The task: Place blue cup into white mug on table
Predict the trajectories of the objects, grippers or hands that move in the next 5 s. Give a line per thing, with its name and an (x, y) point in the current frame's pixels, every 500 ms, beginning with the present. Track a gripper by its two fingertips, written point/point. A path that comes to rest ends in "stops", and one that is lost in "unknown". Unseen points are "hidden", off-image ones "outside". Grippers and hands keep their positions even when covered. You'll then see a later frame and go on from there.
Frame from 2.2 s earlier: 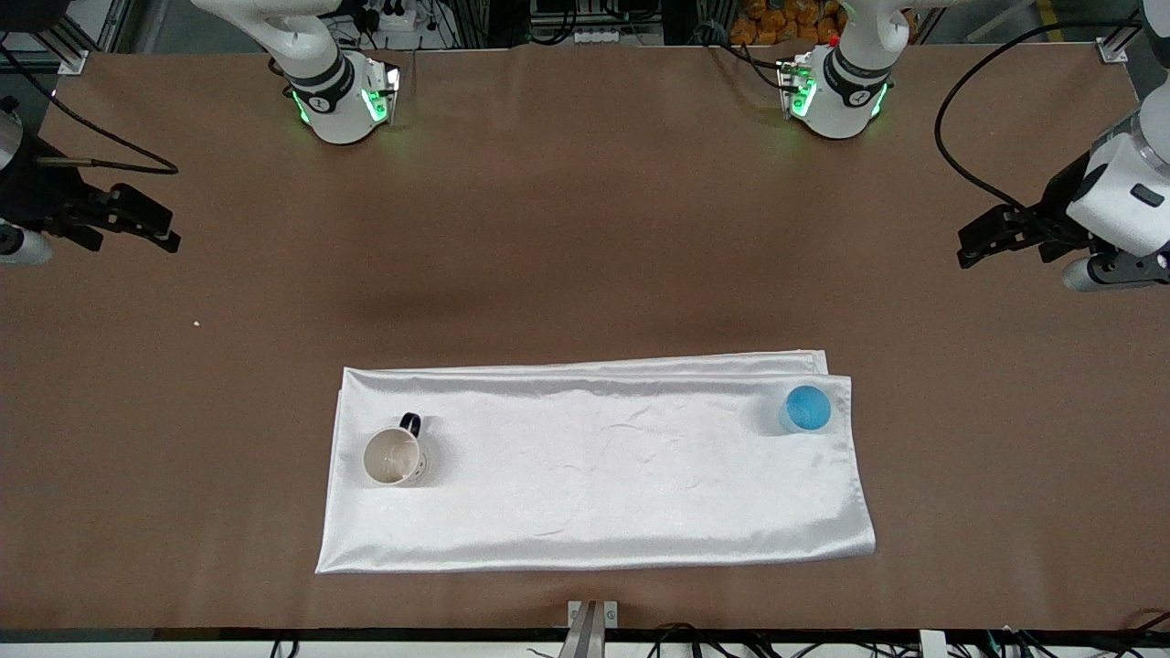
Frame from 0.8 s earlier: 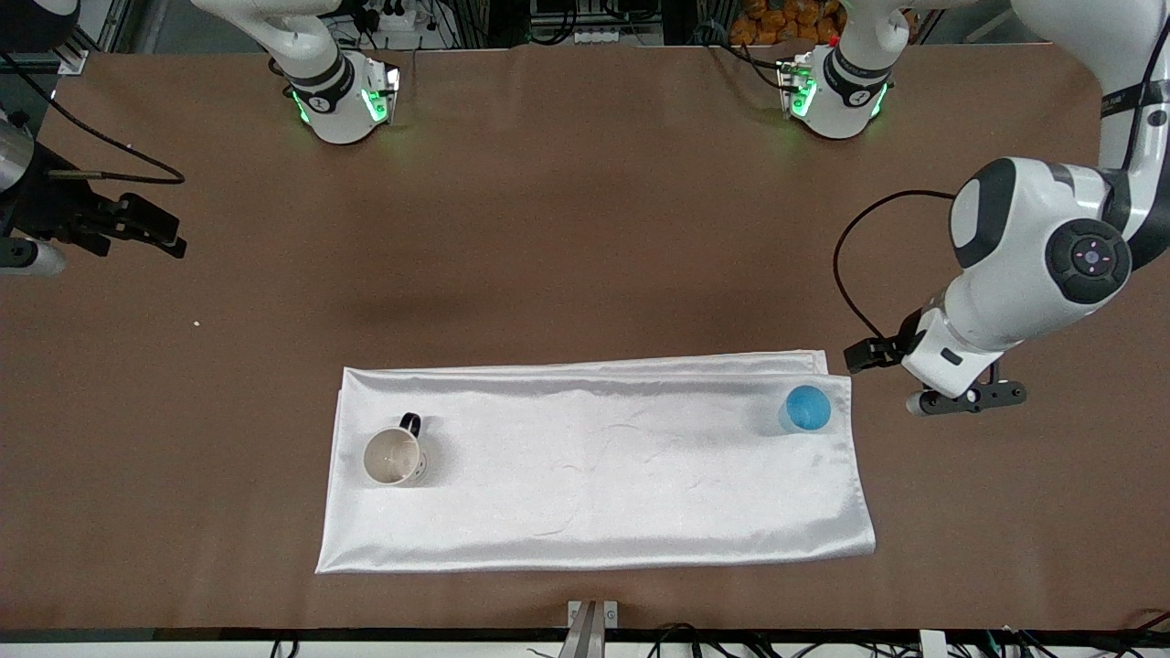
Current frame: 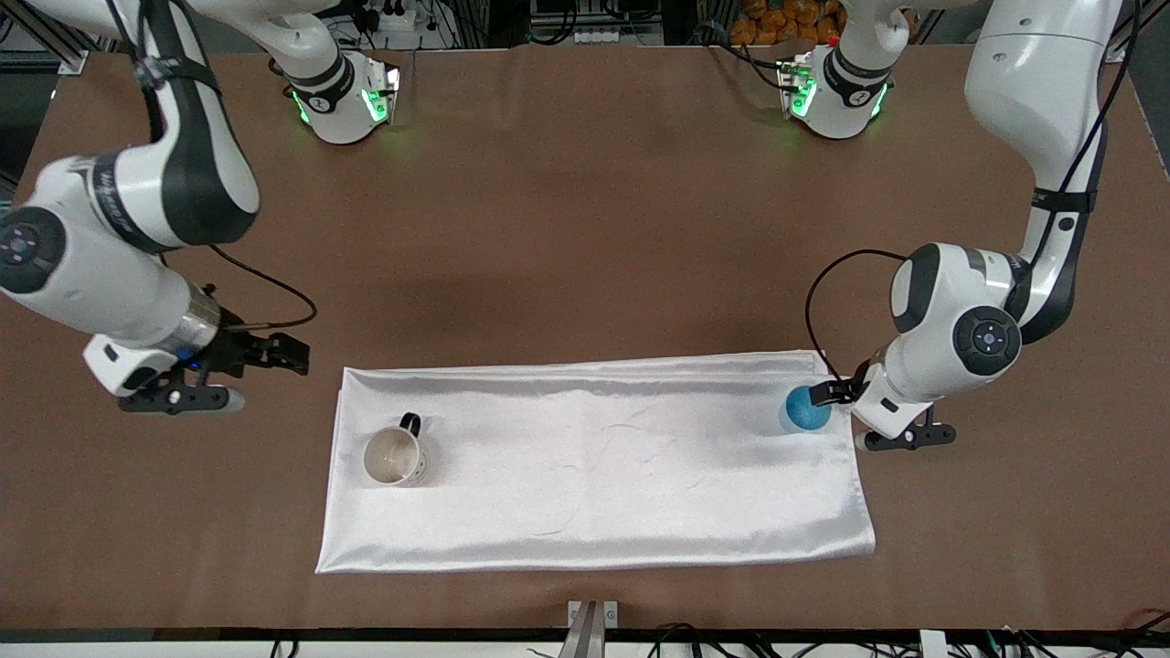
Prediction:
white mug with black handle: (395, 455) (395, 455) (395, 455) (393, 457) (389, 462) (388, 468) (378, 456) (373, 428) (425, 379) (490, 335) (540, 303)
blue cup: (804, 409) (804, 409) (804, 409) (805, 413) (805, 415) (807, 418) (810, 423) (808, 422) (799, 415) (781, 404) (757, 392)
robot's left gripper: (818, 402)/(870, 396) (805, 412)/(849, 408) (804, 417)/(839, 413) (810, 418)/(828, 416) (817, 418)/(819, 418) (819, 421)/(821, 420) (820, 427)/(822, 427) (823, 428)/(825, 428) (819, 421)/(821, 421) (797, 412)/(799, 412) (770, 397)/(772, 397)
robot's right gripper: (244, 371)/(304, 368) (383, 402)/(434, 404) (372, 413)/(422, 415) (366, 425)/(415, 427) (381, 435)/(410, 437) (395, 438)/(400, 438) (384, 438)/(389, 438) (374, 393)/(379, 393) (421, 352)/(426, 352) (509, 300)/(513, 301) (546, 273)/(551, 273)

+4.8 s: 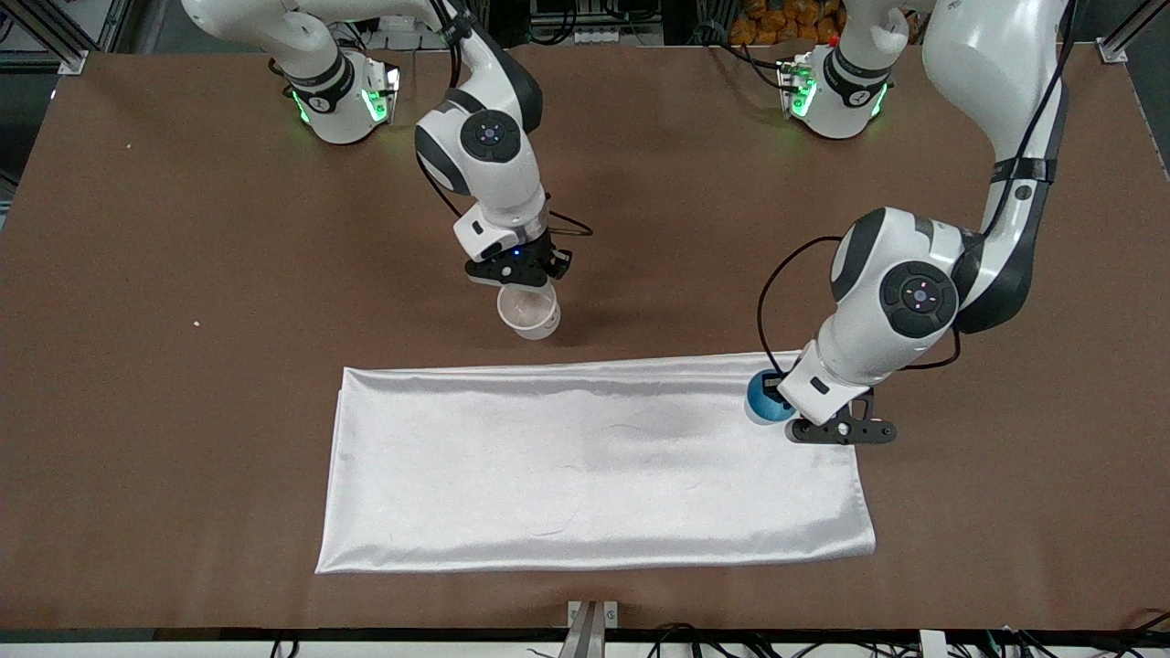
white mug with black handle: (530, 309) (556, 292) (558, 300) stops
blue cup: (768, 397) (740, 384) (731, 380) (724, 377) (700, 366) (651, 340) (613, 317) (580, 296) (561, 289) (560, 295) (560, 300)
robot's left gripper: (786, 404)/(788, 404) (758, 389)/(760, 389) (750, 386)/(752, 386) (742, 382)/(744, 382) (721, 372)/(724, 372) (672, 341)/(674, 340) (635, 316)/(637, 315) (605, 296)/(607, 295) (574, 281)/(576, 281) (569, 290)/(572, 290) (557, 307)/(591, 301)
robot's right gripper: (536, 279)/(541, 280) (564, 265)/(569, 266) (566, 275)/(571, 276) (555, 273)/(588, 283) (521, 295)/(569, 310) (375, 384)/(428, 388) (283, 409)/(337, 402) (287, 381)/(340, 377) (225, 344)/(279, 337) (222, 312)/(277, 307) (168, 288)/(231, 286)

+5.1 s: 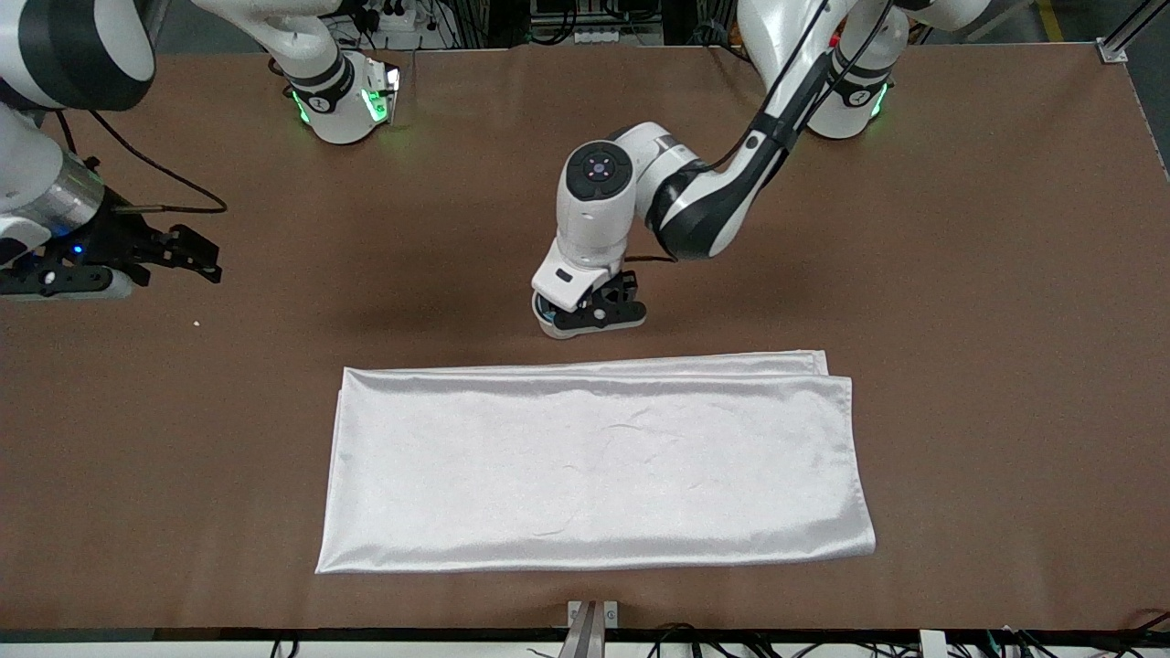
robot's left gripper: (562, 316)/(606, 311) (642, 338)/(704, 331) (741, 344)/(805, 331) (830, 354)/(899, 348) (889, 346)/(962, 344) (943, 320)/(1018, 315) (955, 298)/(1032, 293) (962, 276)/(1037, 269) (972, 271)/(1047, 263) (970, 271)/(1044, 263) (962, 269)/(1034, 262)
robot's right gripper: (150, 280)/(216, 277) (106, 266)/(179, 263) (82, 261)/(156, 261) (89, 251)/(161, 257) (97, 252)/(168, 257) (103, 256)/(173, 261) stops

